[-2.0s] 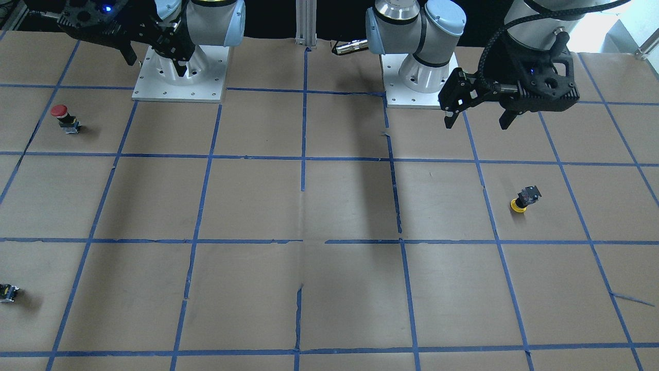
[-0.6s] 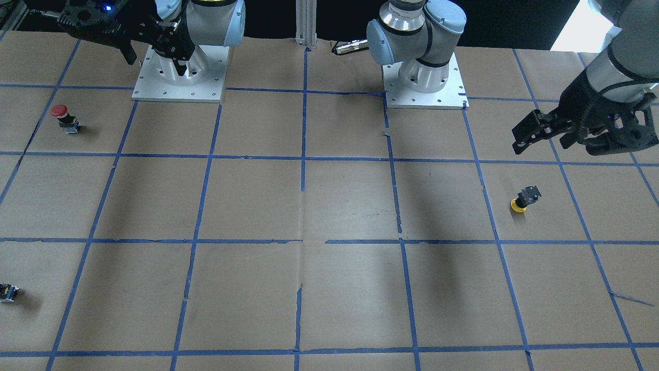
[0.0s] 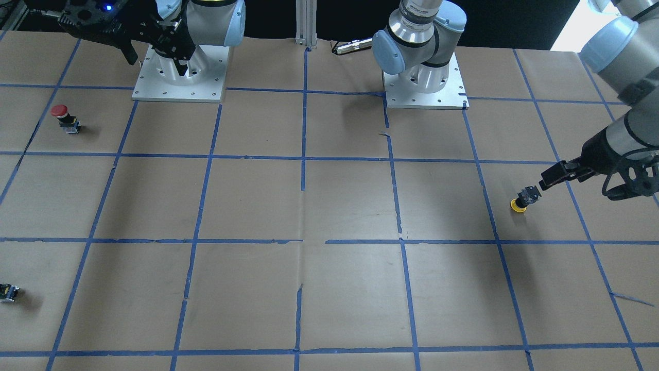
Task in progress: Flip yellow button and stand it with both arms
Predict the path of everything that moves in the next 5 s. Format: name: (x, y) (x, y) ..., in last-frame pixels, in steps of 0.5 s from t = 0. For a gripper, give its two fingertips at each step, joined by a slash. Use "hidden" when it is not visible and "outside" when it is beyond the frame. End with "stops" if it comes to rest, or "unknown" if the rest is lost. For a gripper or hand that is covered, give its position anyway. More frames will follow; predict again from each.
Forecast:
yellow push button: (525, 199) (526, 199) (532, 201) (539, 202) (512, 194) (453, 177) (385, 131) (313, 77) (270, 42) (266, 35) (265, 32)
robot's left gripper: (578, 175)/(544, 183) (552, 185)/(524, 192) (544, 187)/(521, 194) (542, 192)/(531, 195) (553, 187)/(541, 189) (480, 167)/(470, 164) (370, 131)/(361, 122) (308, 72)/(301, 54) (286, 41)/(281, 21) (284, 37)/(278, 16) (282, 34)/(277, 13)
robot's right gripper: (182, 73)/(136, 64) (182, 74)/(136, 64) (182, 74)/(137, 64) (182, 74)/(137, 64) (181, 75)/(136, 65) (183, 78)/(141, 66) (198, 78)/(175, 67) (202, 63)/(202, 50) (206, 31)/(219, 21) (199, 34)/(219, 24) (204, 48)/(224, 36)

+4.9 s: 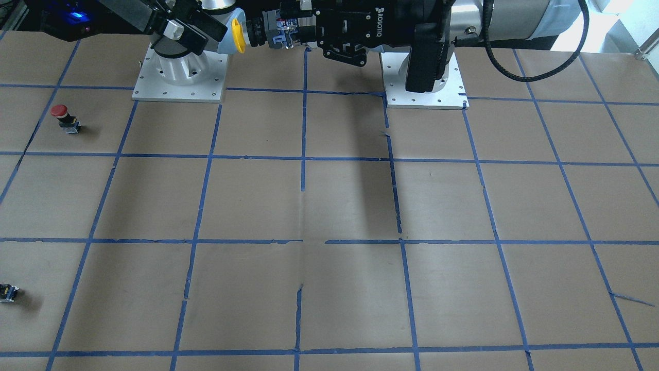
yellow push button: (265, 32) (264, 31) (263, 30) (262, 28) (255, 35) (241, 48) (228, 61) (182, 89) (132, 119) (95, 139) (67, 150)
robot's left gripper: (282, 34)/(277, 13) (282, 33)/(277, 12) (282, 32)/(277, 10) (280, 30)/(275, 9) (280, 30)/(274, 9) (288, 37)/outside (312, 70)/(288, 21) (368, 114)/(331, 91) (433, 136)/(387, 127) (476, 134)/(425, 135) (488, 134)/(437, 137)
robot's right gripper: (202, 48)/(222, 36) (227, 46)/(242, 33) (234, 43)/(247, 30) (240, 41)/(251, 30) (249, 41)/(254, 35) (248, 41)/(253, 36) (217, 68)/(221, 65) (162, 112)/(162, 108) (135, 130)/(121, 129) (99, 142)/(82, 144) (74, 148)/(55, 152)

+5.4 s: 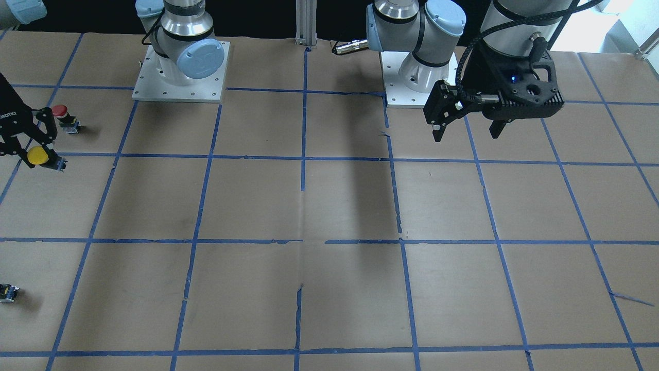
yellow push button: (46, 159) (38, 177) (35, 186) (37, 188) (41, 191) stops
robot's right gripper: (58, 159)/(38, 166) (45, 177)/(27, 184) (44, 186)/(26, 193) (45, 187)/(28, 195) (50, 188)/(32, 197) (53, 182)/(20, 197) (36, 163)/outside (33, 140)/outside (42, 127)/(7, 121) (125, 119)/(87, 106) (163, 87)/(120, 72)

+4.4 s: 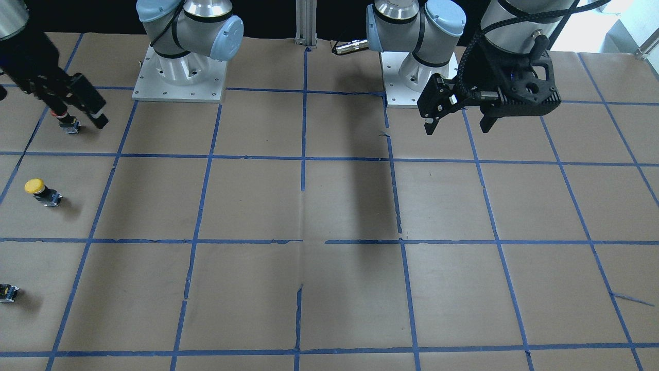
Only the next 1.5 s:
robot's right gripper: (103, 125)/(66, 113) (154, 94)/(112, 79) (178, 88)/(135, 74) (169, 89)/(126, 73)

